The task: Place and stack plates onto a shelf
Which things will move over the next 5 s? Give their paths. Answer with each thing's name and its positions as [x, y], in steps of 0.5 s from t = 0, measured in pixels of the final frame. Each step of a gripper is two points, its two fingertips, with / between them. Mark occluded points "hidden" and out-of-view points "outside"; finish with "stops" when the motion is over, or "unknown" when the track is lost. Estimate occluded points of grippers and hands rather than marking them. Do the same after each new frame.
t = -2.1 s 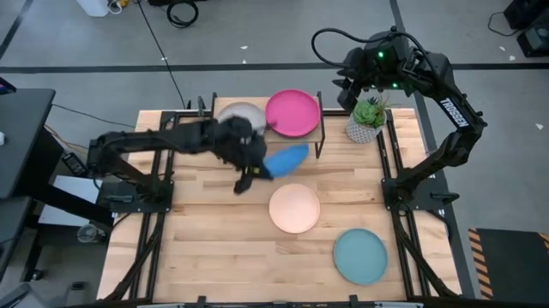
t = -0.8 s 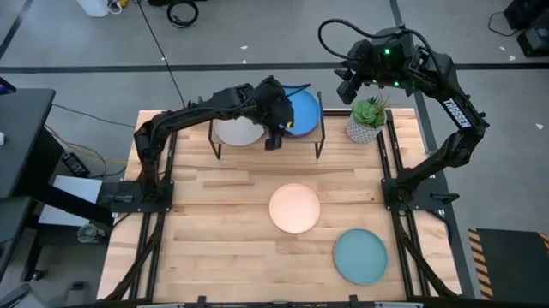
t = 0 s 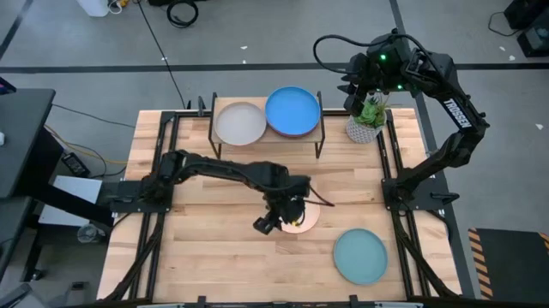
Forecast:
pale pink plate: [294, 208] [294, 208] [291, 210] [273, 153] [258, 133] [245, 125] [239, 122] stops
robot's left gripper: [286, 223]/[281, 229] [280, 223]/[276, 228] [277, 228]/[276, 229] [274, 185]/[274, 185] [247, 141]/[247, 141] [244, 141]/[245, 142] [246, 139]/[249, 147] [262, 177]/[262, 185] [247, 198]/[248, 205] stops
robot's right gripper: [338, 88]/[342, 80] [346, 85]/[349, 77] [345, 84]/[349, 77] [344, 83]/[348, 75] [341, 79]/[345, 72] [341, 79]/[345, 72] [329, 110]/[330, 102] [328, 174]/[326, 167] [344, 226]/[342, 219] [353, 233]/[350, 224] [353, 232]/[351, 227]

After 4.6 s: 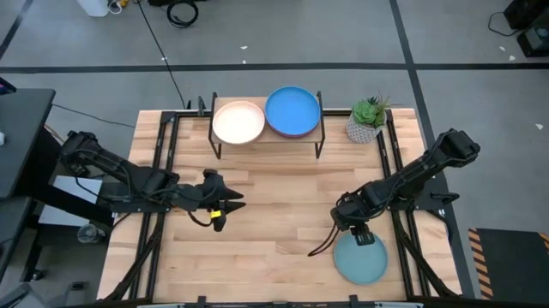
teal plate: [360, 256] [360, 256] [349, 253] [327, 239] [312, 228] [304, 222] [297, 216] [273, 180] [248, 131] [242, 119] [240, 120]
robot's left gripper: [244, 197]/[246, 204] [249, 195]/[250, 202] [248, 189]/[249, 198] [269, 207]/[266, 218] [282, 208]/[278, 224] [292, 210]/[288, 221] [290, 215]/[290, 217] [270, 200]/[269, 202] [241, 131]/[241, 133] [239, 123]/[239, 125] [241, 129]/[244, 140]
robot's right gripper: [353, 233]/[350, 224] [352, 230]/[351, 227] [351, 233]/[350, 233] [332, 222]/[332, 222] [318, 214]/[318, 214] [309, 208]/[309, 207] [307, 202]/[307, 202] [315, 157]/[314, 158] [320, 142]/[319, 142] stops

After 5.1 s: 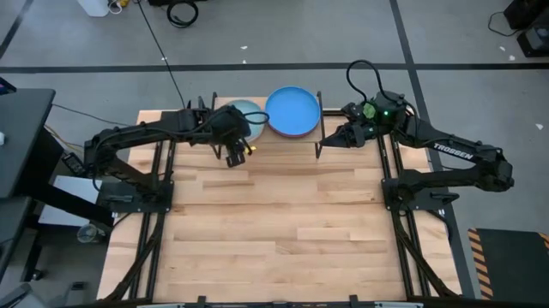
robot's left gripper: [242, 132]/[246, 144] [254, 149]/[256, 158] [248, 160]/[249, 165] [230, 158]/[230, 159] [224, 164]/[224, 165] [223, 175]/[223, 175] [222, 192]/[222, 192] stops
robot's right gripper: [321, 142]/[320, 142] [326, 143]/[325, 142] [341, 143]/[341, 140] [347, 150]/[347, 149] [344, 156]/[344, 156] [346, 151]/[346, 150] stops

